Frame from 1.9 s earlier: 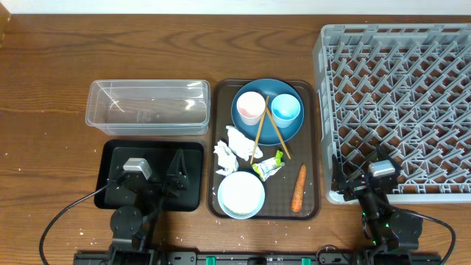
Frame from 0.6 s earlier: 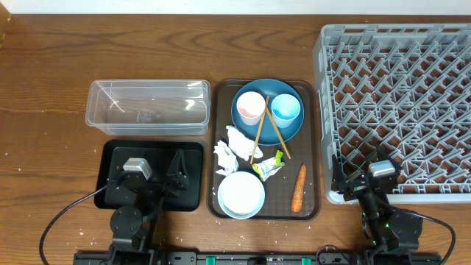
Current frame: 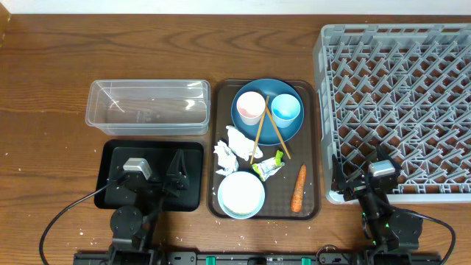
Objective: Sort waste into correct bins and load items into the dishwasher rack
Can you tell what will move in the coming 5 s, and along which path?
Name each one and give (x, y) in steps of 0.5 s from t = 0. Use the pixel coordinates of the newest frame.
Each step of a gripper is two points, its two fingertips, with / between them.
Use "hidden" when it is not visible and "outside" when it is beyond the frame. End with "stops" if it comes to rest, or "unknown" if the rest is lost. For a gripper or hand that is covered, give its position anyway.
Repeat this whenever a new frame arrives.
robot's left gripper: (149, 151)/(181, 151) (149, 151)/(181, 151) (149, 151)/(181, 151) (149, 151)/(181, 151) (147, 150)/(179, 150) (154, 147)/(189, 157) (165, 143)/(199, 138) (184, 161)/(211, 153) (204, 158)/(230, 160) (209, 144)/(233, 145) (213, 147)/(234, 148)

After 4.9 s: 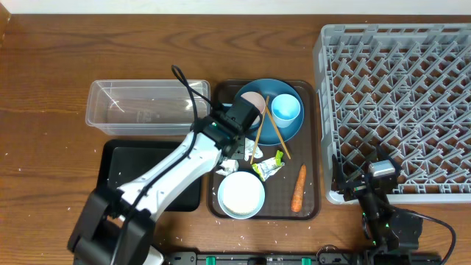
small crumpled white napkin: (225, 158) (225, 158) (224, 160) (223, 149) hidden hidden hidden hidden hidden (160, 119) (160, 119)
robot's left gripper: (213, 145)/(234, 146) (216, 150)/(237, 152) (224, 155)/(231, 156) (227, 141)/(227, 141) (192, 112)/(193, 112) (167, 98)/(168, 98) (172, 114)/(172, 113) (170, 110)/(171, 110) (156, 104)/(162, 101) (156, 106)/(169, 100) (194, 132)/(208, 130)

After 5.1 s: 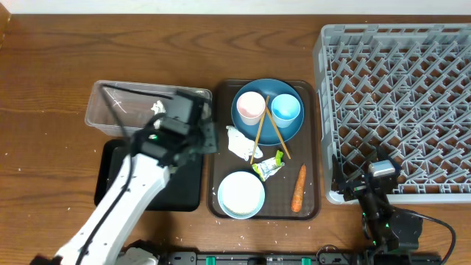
robot's left gripper: (202, 137)/(216, 136) (227, 158)/(241, 159) (243, 166)/(257, 169) (232, 165)/(246, 169) (232, 149)/(245, 152) (233, 151)/(247, 154) (236, 153)/(250, 156) (243, 155)/(256, 159) (229, 146)/(247, 151) (228, 151)/(246, 157) (234, 156)/(236, 157)

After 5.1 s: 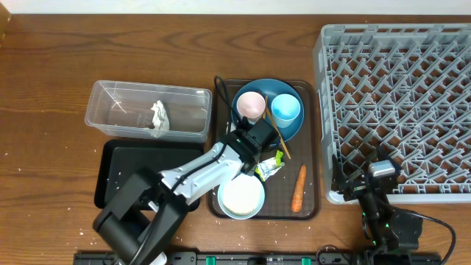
large crumpled white napkin: (243, 142) hidden (236, 149) (236, 149) (236, 149) (238, 140) hidden (188, 109) (188, 118) stops
robot's left gripper: (235, 156)/(235, 156) (222, 125)/(224, 125) (205, 124)/(222, 126) (216, 146)/(237, 152) (223, 151)/(233, 155) (229, 139)/(229, 139) (184, 104)/(187, 104) (163, 109)/(183, 105) (187, 127)/(208, 126) (241, 167)/(258, 175) (269, 175)/(283, 184)

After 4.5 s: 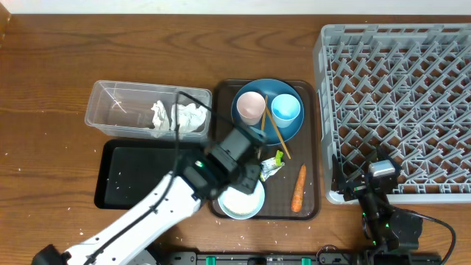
green and silver wrapper: (269, 166) hidden hidden hidden hidden (227, 118) (185, 100) hidden (171, 116) stops
robot's left gripper: (241, 167)/(258, 175) (269, 175)/(283, 184) (270, 171)/(283, 180) (269, 170)/(278, 177) (276, 169)/(277, 169) (256, 142)/(258, 144) (193, 104)/(196, 104) (169, 106)/(188, 103) (200, 129)/(221, 129) (247, 188)/(266, 198) (254, 208)/(269, 218)

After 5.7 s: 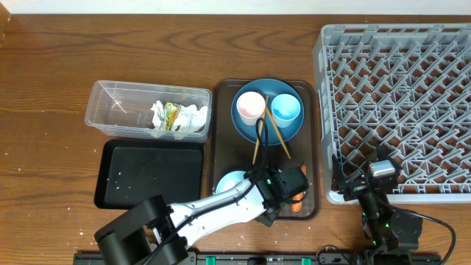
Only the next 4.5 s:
light blue bowl: (238, 194) (211, 179) (184, 164) (174, 164) (163, 163) (153, 163) (148, 163) (151, 159) (157, 152) (155, 149)
white rice: (239, 194) (212, 180) (184, 166) (172, 167) (160, 168) (148, 175) (139, 188) (140, 191) (143, 187) (144, 186)
robot's left gripper: (256, 207)/(257, 208) (256, 199)/(257, 200) (206, 169)/(207, 170) (174, 160)/(175, 160) (172, 159)/(173, 159) (161, 154)/(161, 153) (147, 154)/(148, 153) (147, 149)/(147, 149) (155, 145)/(155, 145) (153, 142)/(153, 141)

